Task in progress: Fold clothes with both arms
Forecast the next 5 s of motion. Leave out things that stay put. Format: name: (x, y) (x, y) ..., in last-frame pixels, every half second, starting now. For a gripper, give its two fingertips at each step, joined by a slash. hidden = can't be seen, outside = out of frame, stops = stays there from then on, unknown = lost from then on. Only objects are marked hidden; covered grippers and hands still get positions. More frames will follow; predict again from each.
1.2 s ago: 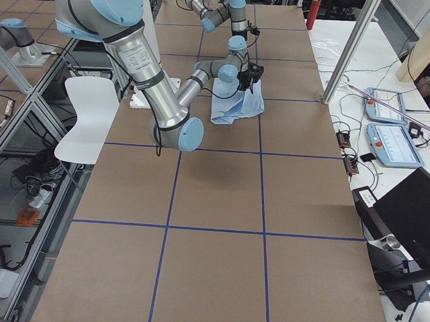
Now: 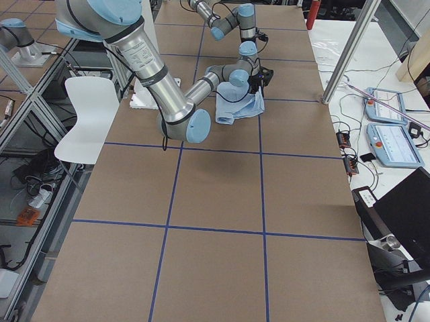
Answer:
robot's left gripper: (251, 70)/(251, 70) (252, 69)/(254, 70) (256, 60)/(262, 63) (256, 45)/(259, 48) (260, 20)/(261, 26) outside/(256, 6) outside outside/(248, 2) outside/(242, 0) stops
robot's right gripper: (257, 95)/(257, 95) (259, 93)/(256, 98) (262, 90)/(256, 102) (273, 106)/(270, 120) (279, 127)/(281, 141) (267, 163)/(273, 181) (251, 187)/(257, 208) (237, 196)/(241, 219) (234, 199)/(236, 222) (230, 202)/(231, 225) (226, 205)/(226, 229)

